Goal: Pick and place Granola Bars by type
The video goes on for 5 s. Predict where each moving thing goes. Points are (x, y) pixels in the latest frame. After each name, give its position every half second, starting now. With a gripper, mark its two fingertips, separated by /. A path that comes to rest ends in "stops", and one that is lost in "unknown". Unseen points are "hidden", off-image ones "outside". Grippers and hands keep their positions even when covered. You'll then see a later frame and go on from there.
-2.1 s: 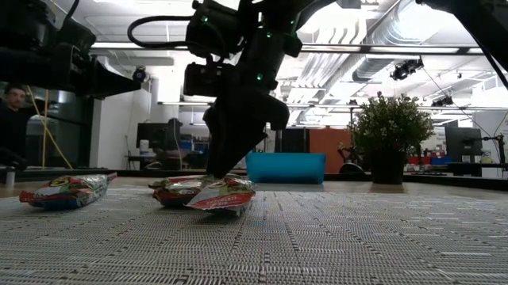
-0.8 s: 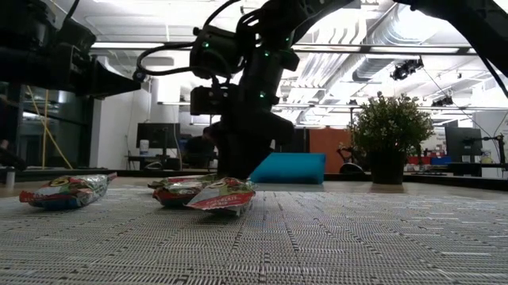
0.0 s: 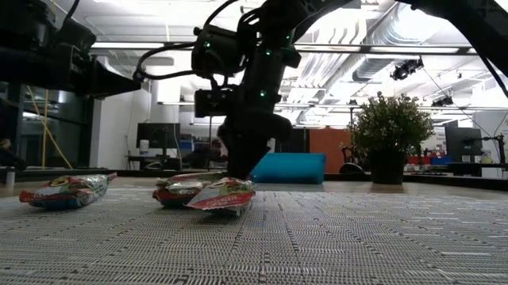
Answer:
foil-wrapped granola bar: (202, 181) (196, 112) (253, 55) (329, 32) hidden hidden hidden hidden hidden hidden hidden
robot's right gripper: (226, 195)/(225, 194) (212, 126)/(213, 126) (269, 57)/(270, 59) (410, 30)/(409, 33) outside outside outside outside outside outside outside

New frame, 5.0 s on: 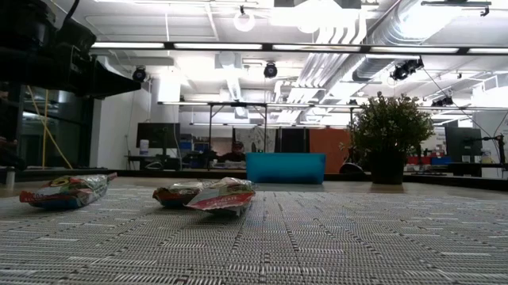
red and blue granola bar: (67, 192) (67, 192) (67, 192) (67, 192) (67, 192) (67, 192) (67, 192) (67, 192) (67, 192) (61, 192) (52, 192)
red and blue granola bar: (183, 193) (183, 193) (183, 193) (183, 193) (183, 193) (183, 193) (183, 193) (183, 193) (183, 193) (178, 193) (171, 194)
chocolate chip granola bar: (224, 196) (224, 196) (224, 196) (224, 196) (224, 196) (224, 196) (224, 196) (224, 196) (224, 196) (218, 196) (212, 196)
robot's right gripper: outside outside (138, 43)/(180, 87) (77, 44)/(114, 85) (52, 32)/(84, 74) (33, 118)/(73, 150) (64, 139)/(101, 163) (78, 159)/(113, 178) (79, 156)/(113, 175) (74, 168)/(109, 187) (57, 167)/(92, 189)

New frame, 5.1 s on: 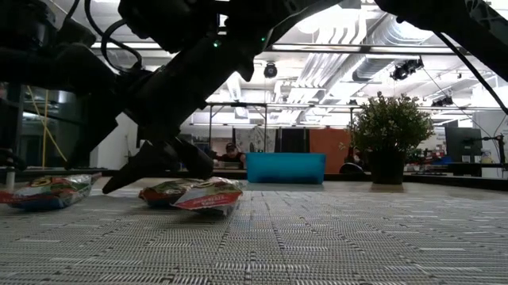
red and blue granola bar: (51, 192) (49, 193) (60, 191) (88, 132) (161, 41) hidden hidden hidden hidden hidden hidden
robot's right gripper: (58, 167)/(92, 189) (66, 174)/(81, 183) (70, 177)/(70, 178) (87, 125)/(87, 125) (160, 23)/(160, 24) outside outside outside outside outside outside

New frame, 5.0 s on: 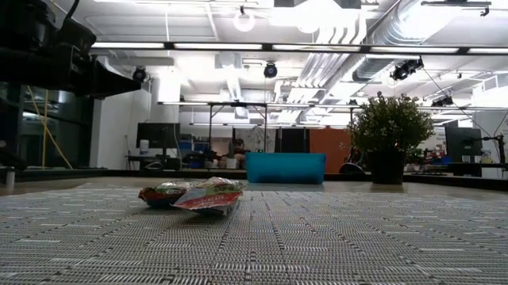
robot's right gripper: outside outside outside outside outside (190, 27)/(218, 65) (211, 117)/(234, 145) (203, 106)/(221, 132) (149, 89)/(173, 113) (160, 122)/(192, 141) (165, 134)/(198, 150)

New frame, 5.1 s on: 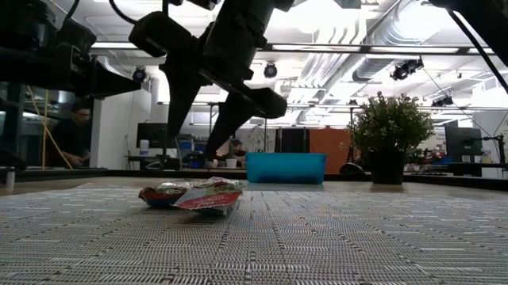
red and blue granola bar: (170, 194) (170, 194) (170, 194) (170, 194) (169, 194) (168, 194) (170, 193) (168, 191) (160, 186) hidden hidden
robot's right gripper: (164, 140)/(198, 155) (154, 146)/(194, 166) (151, 159)/(205, 181) (148, 180)/(203, 198) (151, 194)/(199, 208) (155, 198)/(195, 209) (163, 201)/(191, 209) (167, 195)/(184, 200) (156, 189)/(168, 195) (151, 140)/(162, 147) (221, 17)/(227, 26)

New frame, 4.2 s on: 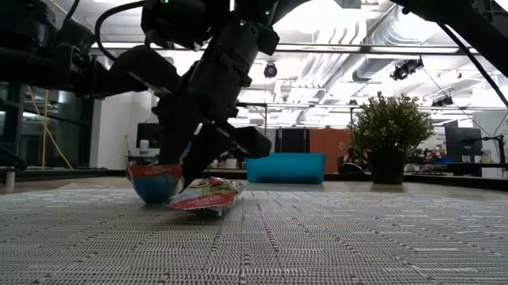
robot's right gripper: (152, 187)/(164, 193) (166, 87)/(174, 95) outside outside outside outside outside outside outside outside outside

